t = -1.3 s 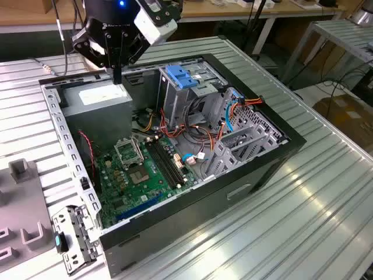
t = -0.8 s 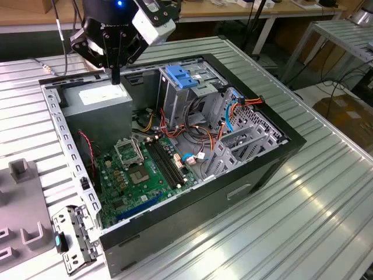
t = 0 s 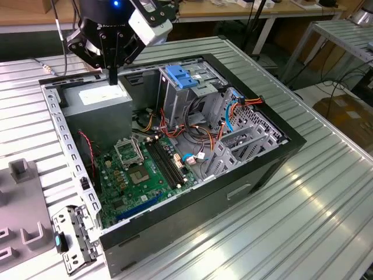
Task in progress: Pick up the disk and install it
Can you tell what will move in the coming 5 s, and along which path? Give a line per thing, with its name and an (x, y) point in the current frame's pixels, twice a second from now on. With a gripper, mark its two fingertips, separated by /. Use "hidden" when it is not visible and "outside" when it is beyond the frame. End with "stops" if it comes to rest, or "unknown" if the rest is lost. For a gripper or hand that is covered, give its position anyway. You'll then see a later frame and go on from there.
gripper: (114, 84)/(113, 84) (112, 84)/(112, 84) (110, 84)/(110, 84) (109, 85)/(109, 85) (108, 85)/(107, 85) (107, 85)/(106, 85) (105, 86)/(105, 86) (103, 86)/(103, 86) (102, 86)/(101, 86) (100, 87)/(99, 87) (98, 87)/(97, 87)

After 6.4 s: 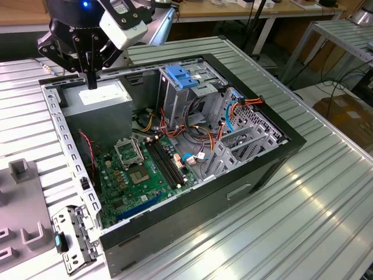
gripper: (93, 88)/(93, 88) (91, 89)/(90, 89) (89, 89)/(88, 89) (87, 90)/(86, 90) (84, 90)/(84, 90) (82, 91)/(81, 91) (79, 91)/(79, 91) (76, 92)/(76, 92) (73, 92)/(73, 92) (70, 93)/(69, 93) (66, 94)/(66, 94)

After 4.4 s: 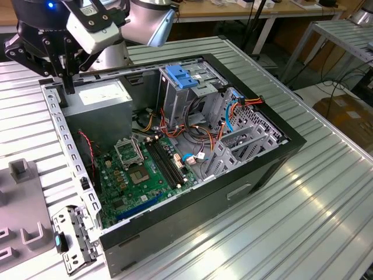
gripper: (71, 93)/(70, 93) (67, 94)/(67, 94) (63, 95)/(62, 95) (60, 95)/(60, 95) (58, 96)/(58, 96) (57, 96)/(56, 96) (55, 96)/(55, 96) (54, 96)/(54, 96) (53, 96)/(53, 96) (51, 96)/(51, 96) (50, 96)/(49, 96)

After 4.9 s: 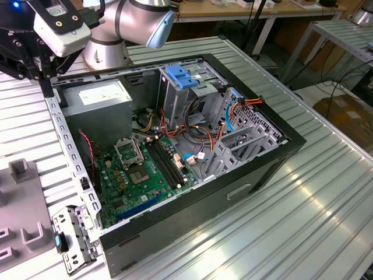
gripper: (50, 96)/(50, 96) (49, 96)/(48, 96) (47, 96)/(46, 96) (44, 96)/(44, 96) (41, 96)/(41, 96) (39, 96)/(38, 96) (36, 95)/(36, 95) (31, 94)/(30, 94) (25, 94)/(24, 94) (17, 95)/(17, 95) (12, 96)/(12, 96)

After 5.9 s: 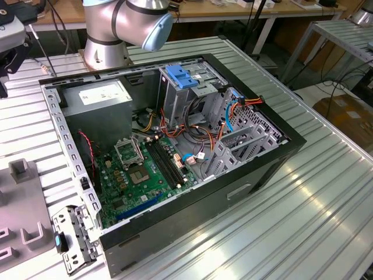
gripper: (4, 98)/(3, 98) outside outside outside outside outside outside outside outside outside outside

